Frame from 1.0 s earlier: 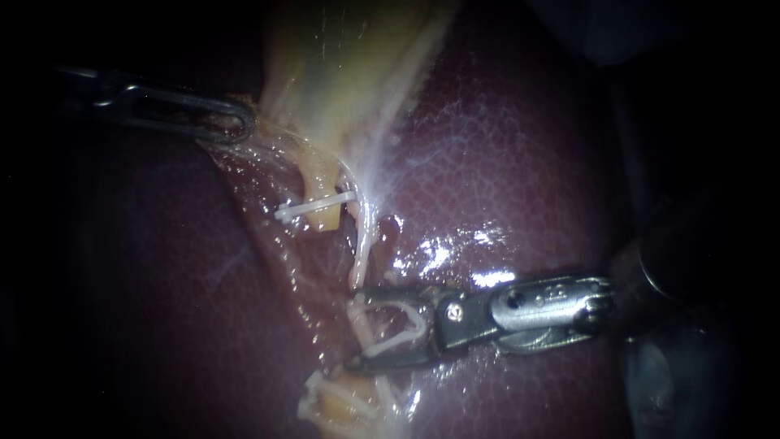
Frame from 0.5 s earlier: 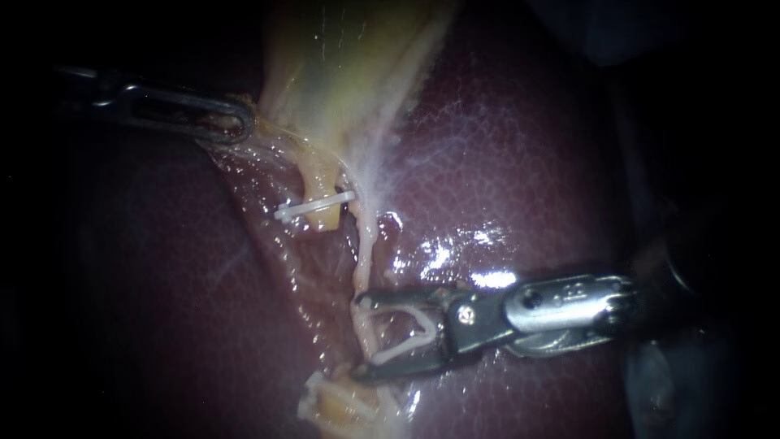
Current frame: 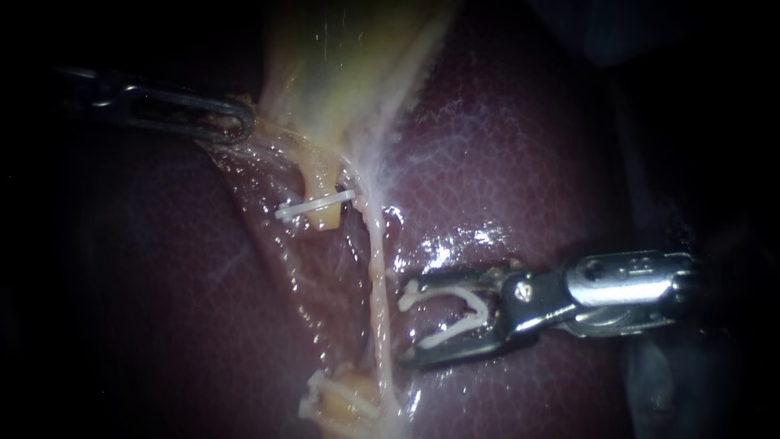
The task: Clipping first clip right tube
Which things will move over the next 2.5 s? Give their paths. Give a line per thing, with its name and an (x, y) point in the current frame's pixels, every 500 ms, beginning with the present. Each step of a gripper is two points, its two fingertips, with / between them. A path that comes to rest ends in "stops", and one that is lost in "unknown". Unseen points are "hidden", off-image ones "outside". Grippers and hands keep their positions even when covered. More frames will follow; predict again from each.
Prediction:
white surgical clip: (444, 313) (435, 302) (405, 318) (383, 342) (377, 364) (373, 365)
right gripper: (402, 284)/(401, 359) (394, 278)/(395, 344) (367, 299)/(368, 357) (344, 326)/(348, 383) (331, 350)/(339, 408) (327, 355)/(334, 405)

